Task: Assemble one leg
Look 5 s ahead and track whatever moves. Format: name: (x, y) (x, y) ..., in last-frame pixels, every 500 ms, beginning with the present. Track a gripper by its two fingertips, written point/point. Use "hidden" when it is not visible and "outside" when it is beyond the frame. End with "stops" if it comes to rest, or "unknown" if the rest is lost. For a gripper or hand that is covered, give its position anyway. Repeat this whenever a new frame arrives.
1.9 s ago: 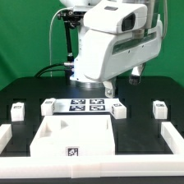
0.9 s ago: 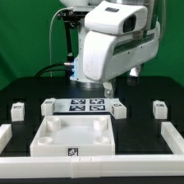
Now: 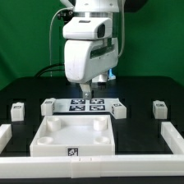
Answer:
white square tabletop: (74, 136) (74, 136) (74, 136) (75, 137) (75, 137) (95, 137) (122, 139) (134, 142) stops
robot gripper: (88, 99)/(101, 86) (76, 110)/(78, 96) (76, 121)/(78, 107) (77, 127)/(78, 117) (77, 125)/(78, 122) (94, 125)/(94, 122) (116, 127)/(116, 124) (126, 131)/(124, 124) (126, 132)/(123, 118) (125, 124)/(121, 111) (123, 118)/(126, 106)

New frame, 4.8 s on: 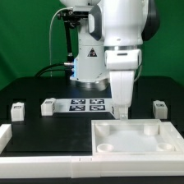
white table leg with tags: (160, 110) (160, 110) (160, 110) (160, 110) (160, 110) (160, 110) (160, 110) (160, 110) (160, 110) (160, 110) (157, 96)
robot gripper: (124, 120)/(121, 106) (123, 115)/(133, 105) (122, 111)/(145, 104) (125, 107)/(156, 104) (133, 106)/(166, 104) (141, 104)/(174, 104) (144, 106)/(177, 106) (147, 110)/(175, 110) (153, 111)/(169, 111) (154, 111)/(167, 111) (150, 96)/(165, 96)

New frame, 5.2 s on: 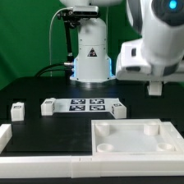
white square tabletop: (134, 142) (134, 142) (134, 142) (134, 142) (134, 142) (134, 142) (134, 142) (133, 142) (130, 141) stops
white table leg with tags: (155, 86) (160, 82) (159, 81) (158, 81) (162, 90) (161, 102) (162, 113) (164, 122) (164, 128) (164, 128) (163, 129)
robot gripper: (148, 86)/(163, 86) (153, 80)/(169, 80) (151, 79)/(168, 78) (150, 78)/(167, 76) (151, 87)/(172, 84) (151, 98)/(172, 96) (152, 110)/(172, 107) (153, 118)/(174, 115) (154, 123)/(175, 121) (149, 125)/(178, 121) (144, 126)/(181, 120)

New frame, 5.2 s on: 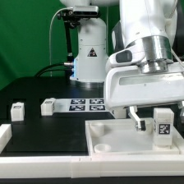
white table leg with tags: (163, 130) (163, 130) (163, 130) (162, 130) (162, 130) (162, 130) (161, 130) (158, 130) (156, 130) (155, 130) (158, 129)
robot gripper: (142, 127)/(182, 120) (140, 126)/(182, 119) (140, 128)/(182, 121) (140, 131)/(182, 124) (141, 130)/(182, 124) (144, 125)/(182, 119) (143, 123)/(182, 118) (138, 129)/(171, 125) (145, 129)/(167, 126) (145, 129)/(165, 129) (150, 125)/(167, 129)

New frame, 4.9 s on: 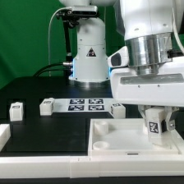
white table leg with tags: (157, 129) (162, 128) (166, 131) (166, 132) (166, 132) (165, 132) (164, 132) (164, 132) (163, 132) (164, 133) (166, 133)
robot gripper: (148, 126)/(167, 129) (157, 123)/(167, 130) (152, 125)/(178, 133) (146, 128)/(182, 131) (152, 129)/(182, 129) (153, 131)/(180, 129) (154, 132)/(177, 129) (152, 131)/(175, 132) (151, 128)/(170, 135) (151, 127)/(174, 136) (152, 126)/(179, 136)

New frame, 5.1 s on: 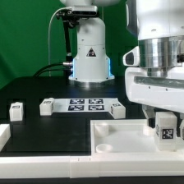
robot gripper: (152, 126)/(180, 136) (147, 128)/(182, 133) (149, 130)/(182, 131) (155, 129)/(177, 131) (153, 127)/(172, 133) (156, 124)/(168, 134) (154, 123)/(173, 136) (147, 125)/(182, 134) (144, 126)/(182, 129) (150, 126)/(179, 127) (152, 127)/(175, 128)

